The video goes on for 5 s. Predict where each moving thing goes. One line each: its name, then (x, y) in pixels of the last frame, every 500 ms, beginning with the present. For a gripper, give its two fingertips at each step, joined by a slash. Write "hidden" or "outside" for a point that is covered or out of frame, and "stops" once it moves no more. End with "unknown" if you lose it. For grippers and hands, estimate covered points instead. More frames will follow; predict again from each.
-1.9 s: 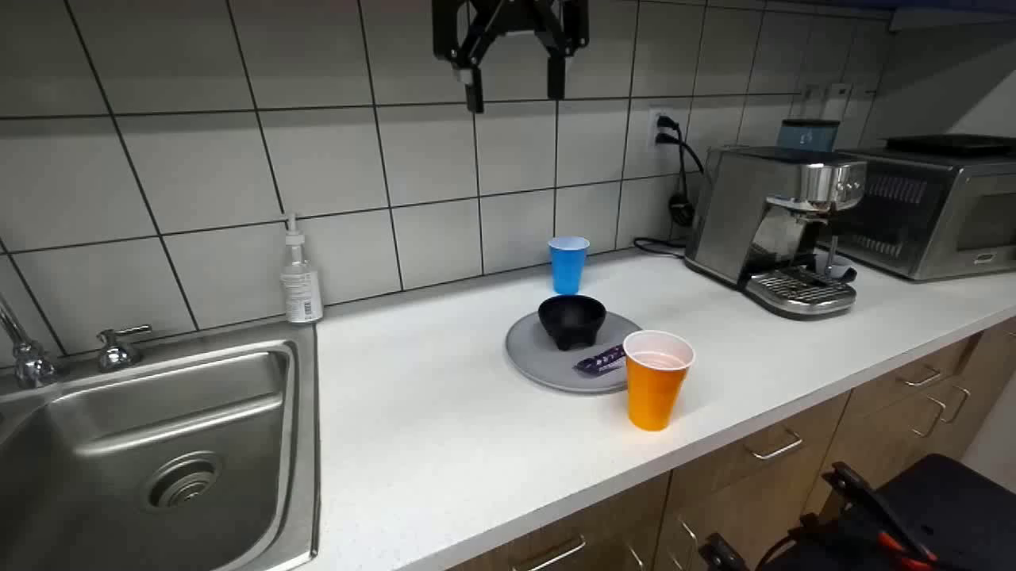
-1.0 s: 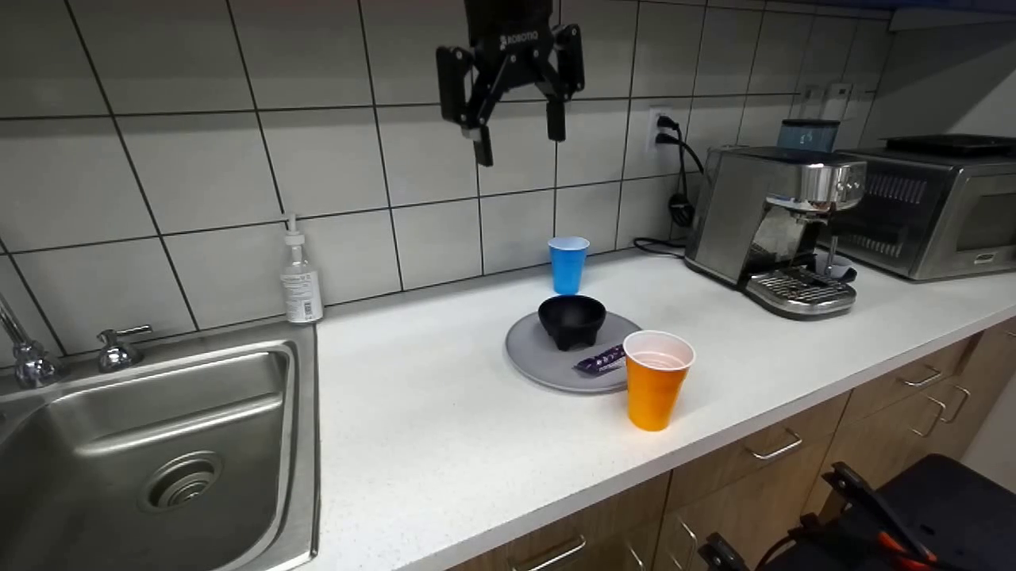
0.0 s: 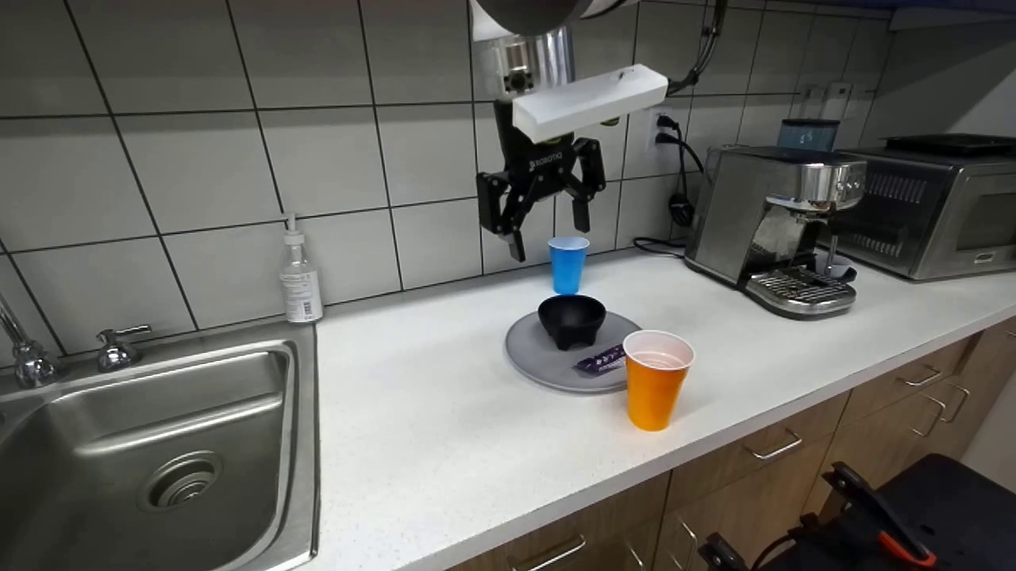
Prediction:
gripper: (578, 229)/(522, 257) (586, 251)/(533, 277) (582, 262)/(532, 286) (575, 278)/(527, 299) (571, 294)/(523, 312) (565, 306)/(518, 321) (561, 308)/(515, 322) (558, 312)/(512, 325) (555, 315)/(511, 325) (545, 322)/(525, 327) (537, 323)/(533, 324)

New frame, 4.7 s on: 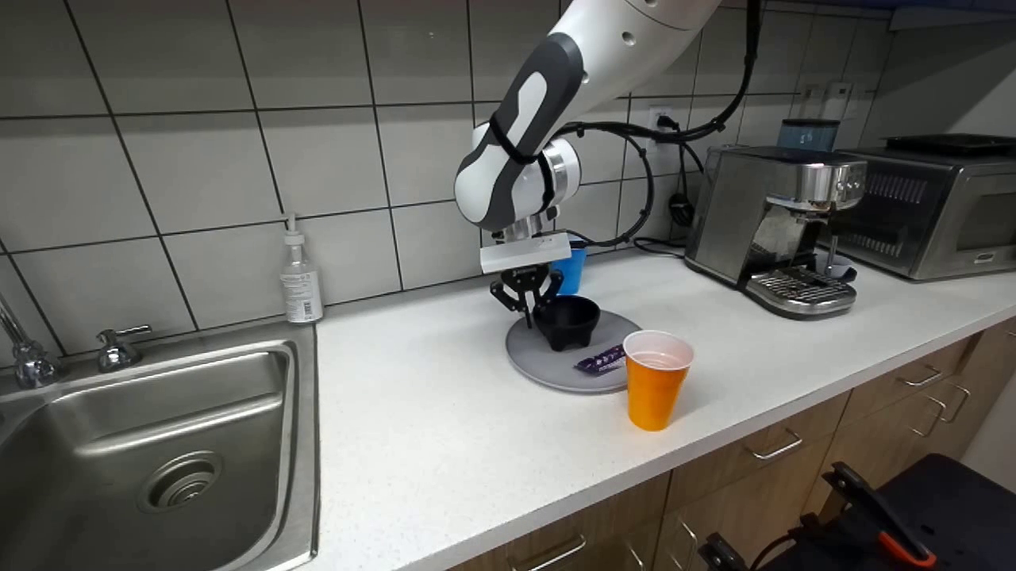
black bowl: (567, 322) (556, 318) (544, 314) (510, 323) (475, 332) (461, 347) (460, 358) (462, 365) (465, 374) (472, 384) (472, 384)
gripper: (540, 324)/(530, 326) (537, 323)/(532, 324) (517, 316)/(513, 317) (476, 315)/(472, 316) (441, 335)/(436, 337) (427, 356)/(422, 358) (429, 370)/(424, 373) (432, 377)/(427, 380) (434, 384)/(429, 387) (443, 373)/(411, 392) (448, 346)/(393, 374)

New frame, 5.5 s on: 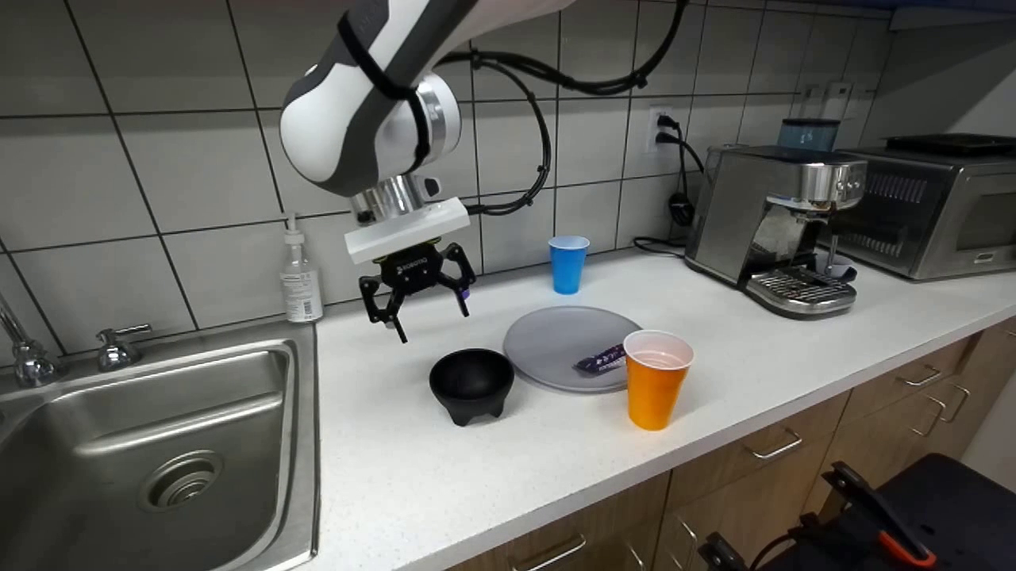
gripper: (463, 314)/(408, 339) (498, 298)/(444, 320) (543, 296)/(490, 316) (579, 300)/(528, 318) (603, 308)/(551, 321) (609, 312)/(557, 318) (613, 326)/(562, 327) (633, 343)/(582, 341) (643, 355)/(591, 351) (645, 363)/(594, 357) (644, 367)/(594, 360)

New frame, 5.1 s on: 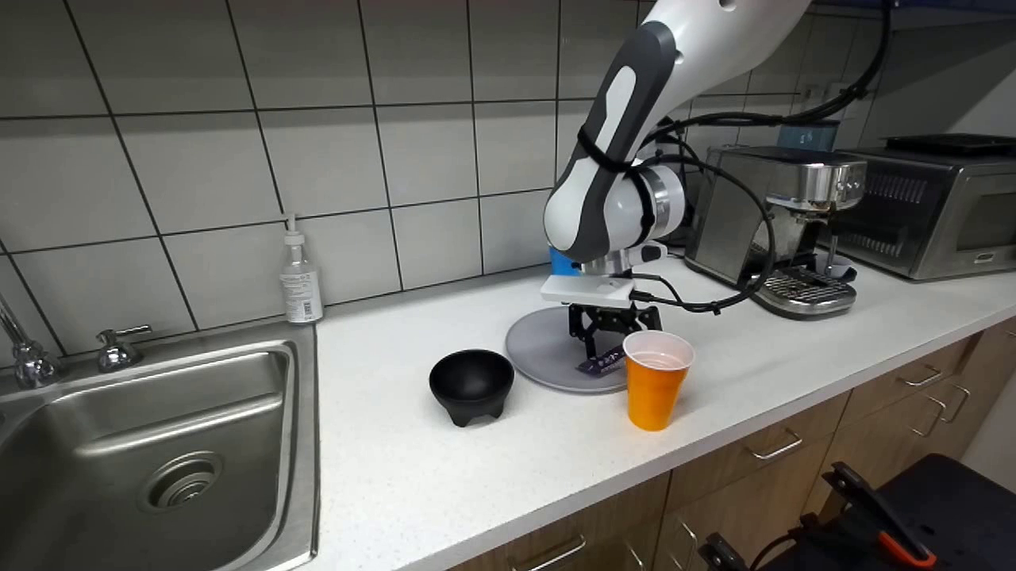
purple snack packet: (610, 358) (614, 359) (618, 360) (616, 355) (610, 330) (635, 317) (666, 307) (697, 309) (707, 318) (707, 327) (706, 332)
gripper: (644, 367)/(594, 360) (630, 368)/(601, 363) (625, 366)/(614, 364) (622, 362)/(613, 360) (614, 339)/(605, 337) (632, 319)/(623, 317) (670, 314)/(662, 312) (703, 316)/(695, 313) (711, 324)/(703, 322) (712, 331)/(702, 329) (718, 320)/(683, 311)

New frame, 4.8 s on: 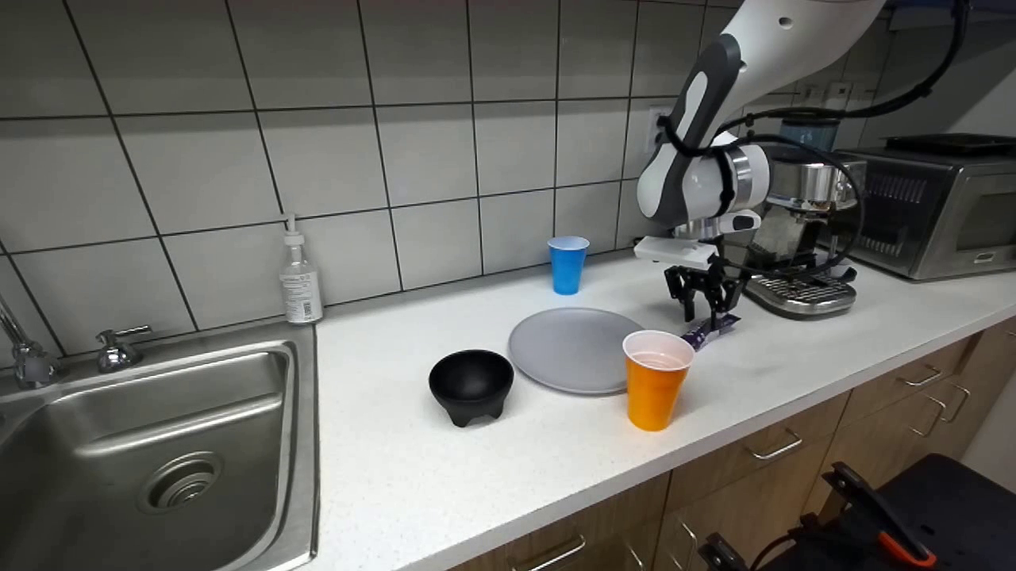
gripper: (717, 327)/(692, 321) (711, 303)/(668, 292) (685, 285)/(639, 275) (653, 284)/(602, 276) (643, 297)/(585, 291) (656, 312)/(592, 309) (662, 329)/(596, 326) (663, 348)/(597, 345) (650, 362)/(600, 358) (627, 362)/(615, 361) (621, 357)/(617, 357)

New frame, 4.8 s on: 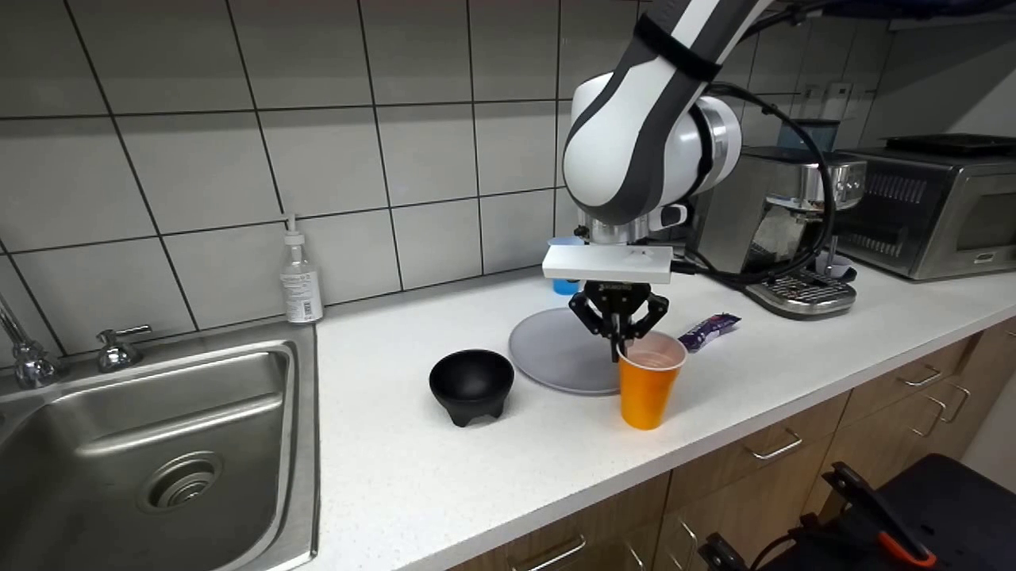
orange plastic cup: (648, 377) (630, 353) (611, 329) (592, 309) (565, 309) (555, 314) (548, 318) stops
gripper: (621, 359)/(618, 359) (614, 343)/(610, 343) (596, 312)/(593, 312) (567, 290)/(564, 289) (543, 294)/(540, 294) (531, 297)/(528, 297) (529, 303)/(526, 303) (538, 303)/(518, 303) (548, 283)/(500, 282) (555, 261)/(506, 259) (577, 250)/(529, 247)

